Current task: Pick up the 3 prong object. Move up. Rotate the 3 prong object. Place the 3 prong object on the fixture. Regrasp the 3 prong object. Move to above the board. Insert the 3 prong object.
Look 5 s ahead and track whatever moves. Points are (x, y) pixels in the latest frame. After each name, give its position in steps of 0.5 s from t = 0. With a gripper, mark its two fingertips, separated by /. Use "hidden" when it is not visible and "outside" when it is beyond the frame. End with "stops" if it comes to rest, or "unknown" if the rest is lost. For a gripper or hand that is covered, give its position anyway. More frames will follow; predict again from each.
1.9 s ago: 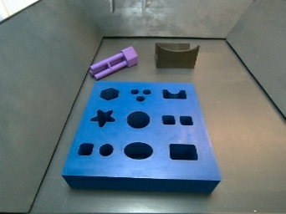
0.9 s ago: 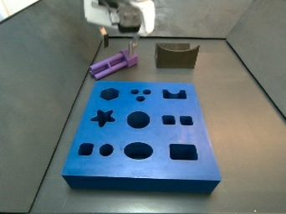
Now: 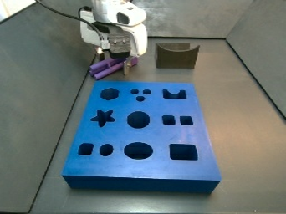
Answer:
purple three-prong object: (115, 63) (114, 64) (113, 64) (112, 60) (116, 43) (125, 25) (127, 22) stops
gripper: (126, 73)/(105, 67) (119, 72)/(110, 69) (119, 72)/(109, 69) (118, 68)/(109, 65) (120, 52)/(110, 49) (131, 33)/(121, 30) (131, 30)/(123, 27) (130, 30)/(125, 27) (128, 31)/(126, 27) (126, 31)/(128, 27) (124, 30)/(130, 27)

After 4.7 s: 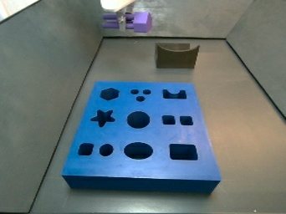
purple three-prong object: (129, 22) (128, 22) (128, 23) (127, 24) (125, 25) (125, 43) (125, 48) (126, 53) stops
gripper: (125, 31)/(129, 27) (123, 30)/(131, 27) (122, 30)/(132, 28) (121, 29)/(133, 28) (121, 31)/(132, 31) (121, 46)/(132, 46) (116, 55)/(139, 55) (115, 42)/(140, 42) (114, 25)/(140, 25) (114, 28)/(138, 25) (116, 29)/(136, 24)

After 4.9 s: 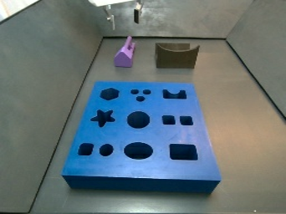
gripper: (116, 29)/(137, 24) (119, 30)/(133, 23) (123, 31)/(129, 22) (128, 31)/(125, 22) (133, 30)/(121, 23) (136, 29)/(117, 24) (139, 28)/(115, 25) (139, 27)/(114, 26) (139, 37)/(114, 37) (138, 51)/(115, 50) (133, 54)/(123, 54)

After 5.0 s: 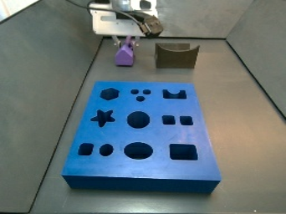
purple three-prong object: (126, 52) (125, 40) (124, 25) (122, 6) (130, 0) (147, 0) (161, 0) (174, 0) (182, 0) (182, 2) (182, 17)
gripper: (133, 54)/(123, 54) (133, 42)/(122, 42) (133, 29)/(122, 28) (132, 9)/(120, 9) outside outside outside (178, 5)/(164, 6) (189, 6)/(175, 7) (189, 6)/(175, 7) (186, 30)/(173, 30)

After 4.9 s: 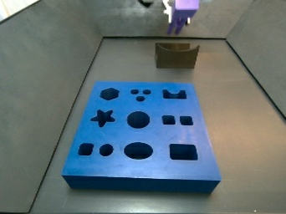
purple three-prong object: (183, 12) (181, 37) (181, 43) (181, 45) stops
gripper: (187, 26)/(174, 26) (185, 49)/(173, 48) (185, 52)/(173, 51) (195, 41)/(168, 41) (200, 19)/(170, 19) outside outside outside outside outside outside

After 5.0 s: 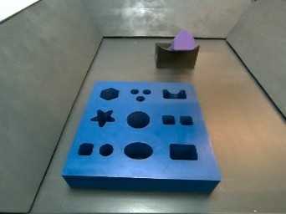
purple three-prong object: (181, 45) (181, 45) hidden hidden hidden (182, 26) (185, 9) hidden hidden hidden (139, 0)
gripper: outside outside (201, 9)/(169, 8) (196, 33)/(167, 33) (193, 50)/(166, 50) (187, 39)/(175, 39) (192, 16)/(178, 16) outside outside outside outside

